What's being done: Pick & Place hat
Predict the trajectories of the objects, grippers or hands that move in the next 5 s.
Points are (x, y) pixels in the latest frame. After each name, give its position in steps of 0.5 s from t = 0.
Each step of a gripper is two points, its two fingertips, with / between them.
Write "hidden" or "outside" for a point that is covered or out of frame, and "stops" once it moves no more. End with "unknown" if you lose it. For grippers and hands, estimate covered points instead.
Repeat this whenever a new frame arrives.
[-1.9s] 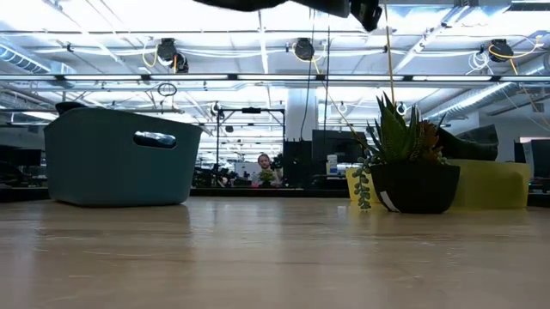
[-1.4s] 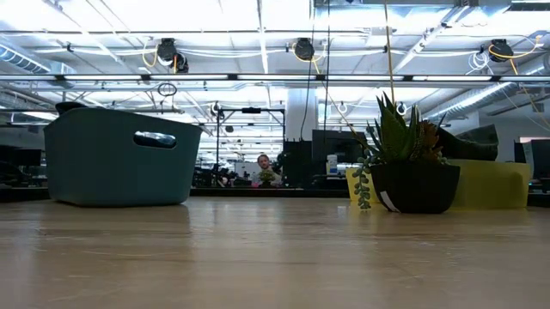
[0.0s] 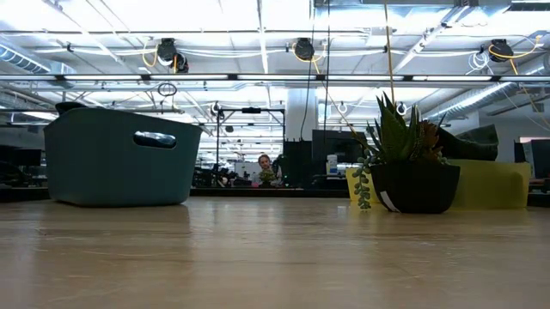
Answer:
dark fabric hat: hidden hidden hidden hidden hidden (187, 29) (150, 56) (135, 83) (126, 83) (120, 82) (112, 90)
robot's left gripper: outside outside outside outside outside outside (143, 26)/(144, 25) (134, 50)/(135, 50) (120, 62)/(122, 61) (113, 52)/(114, 52) (107, 59)/(108, 59)

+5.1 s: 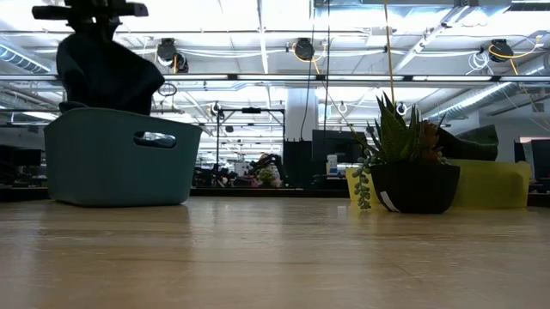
dark fabric hat: (110, 92) (117, 116) (124, 139) (127, 145) stops
robot's left gripper: (107, 63)/(109, 63) (112, 106)/(113, 106) (124, 135)/(126, 135) (128, 154)/(129, 154) (120, 145)/(140, 147) (129, 117)/(166, 105) (169, 34)/outside outside (163, 13)/outside (150, 60)/(137, 20) (147, 80)/(131, 42)
robot's right gripper: outside outside outside outside outside outside outside outside outside/(343, 20) (387, 23)/(381, 43) (409, 43)/(403, 62)

